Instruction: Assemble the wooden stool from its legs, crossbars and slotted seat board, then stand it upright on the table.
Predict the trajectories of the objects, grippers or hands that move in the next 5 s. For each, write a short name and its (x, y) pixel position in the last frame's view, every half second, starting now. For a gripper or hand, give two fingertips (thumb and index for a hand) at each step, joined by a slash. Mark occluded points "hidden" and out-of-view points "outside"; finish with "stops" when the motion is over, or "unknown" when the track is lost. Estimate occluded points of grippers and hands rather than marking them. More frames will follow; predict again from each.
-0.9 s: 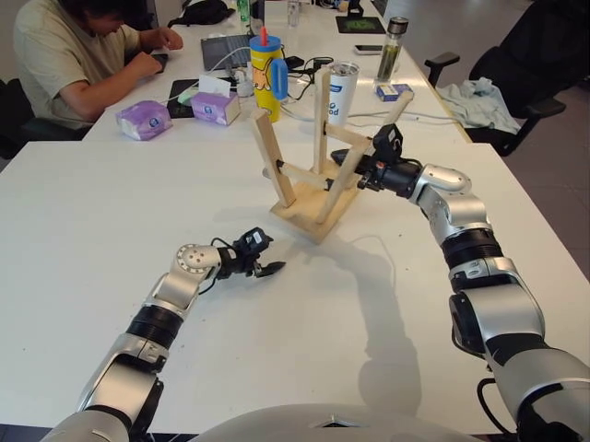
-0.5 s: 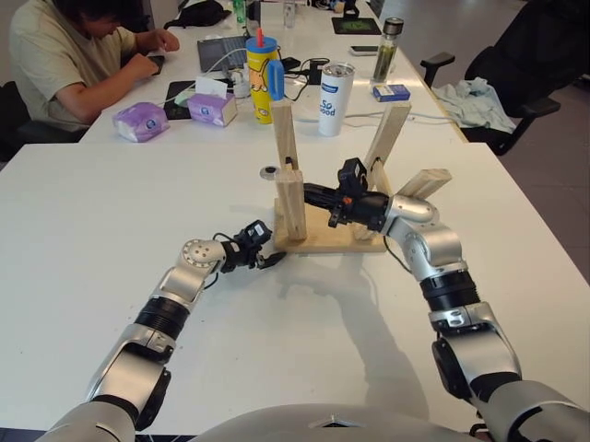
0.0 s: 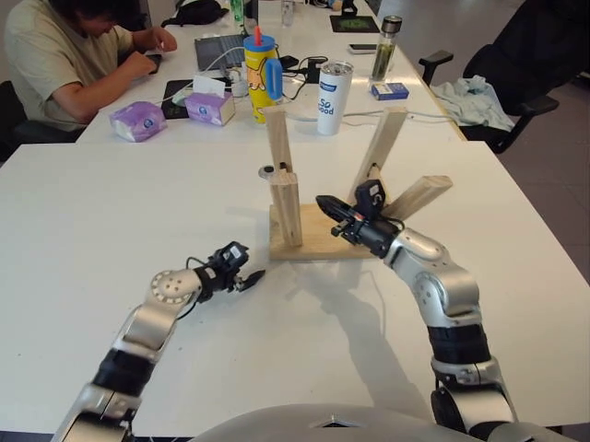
wooden stool: (338, 196) (395, 227) (384, 221) (376, 214) (361, 209) (340, 206) (327, 208) (321, 209) (316, 198) (312, 188) (314, 194)
left gripper: (248, 249)/(265, 271) (212, 267)/(242, 276) (219, 257)/(248, 267) (244, 246)/(270, 259) (251, 241)/(277, 256) (240, 241)/(266, 253) (232, 246)/(257, 257) (226, 249)/(251, 259) (224, 235)/(250, 240) (221, 221)/(249, 221) (236, 234)/(256, 259)
right gripper: (315, 199)/(318, 195) (345, 231)/(348, 225) (364, 270)/(366, 265) (399, 279)/(400, 275) (406, 270)/(408, 266) (388, 263)/(390, 258) (378, 262)/(379, 257) (374, 260)/(376, 256) (377, 237)/(379, 233) (381, 215)/(383, 211) (374, 230)/(376, 227)

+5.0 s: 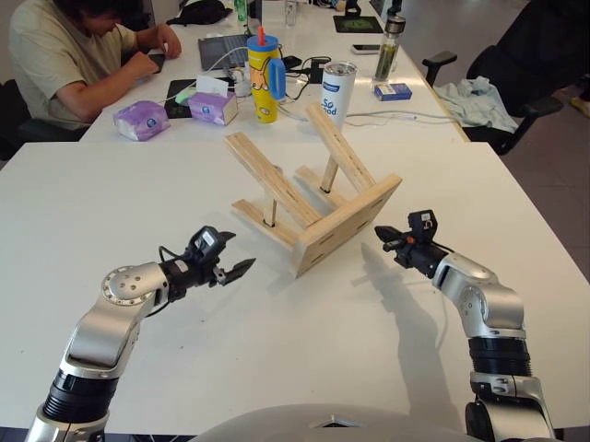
wooden stool: (314, 194) (314, 194) (317, 175) (319, 157) (219, 143) (196, 141) (195, 142) (177, 130) (163, 122) stops
left gripper: (236, 234)/(256, 259) (280, 241)/(298, 268) (286, 205)/(305, 221) (291, 169)/(312, 174) (169, 138)/(175, 127) (126, 126)/(129, 112) (233, 208)/(251, 210) (148, 179)/(177, 187) (72, 153)/(107, 160) (91, 179)/(128, 179) (100, 183)/(137, 182)
right gripper: (374, 230)/(376, 227) (374, 237)/(376, 233) (372, 238)/(373, 235) (369, 240)/(371, 237) (360, 245)/(362, 241) (358, 246)/(360, 242) (358, 247)/(360, 243) (350, 244)/(352, 240) (345, 239)/(347, 236) (344, 234)/(346, 231) (335, 235)/(337, 232)
human hand on the left: (151, 64)/(159, 68) (151, 64)/(159, 68) (151, 64)/(159, 68) (151, 64)/(159, 68) (156, 61)/(163, 67) (152, 62)/(160, 67) (154, 62)/(162, 67) (151, 62)/(159, 67) (151, 62)/(158, 67) (156, 61)/(164, 65) (163, 61)/(176, 61)

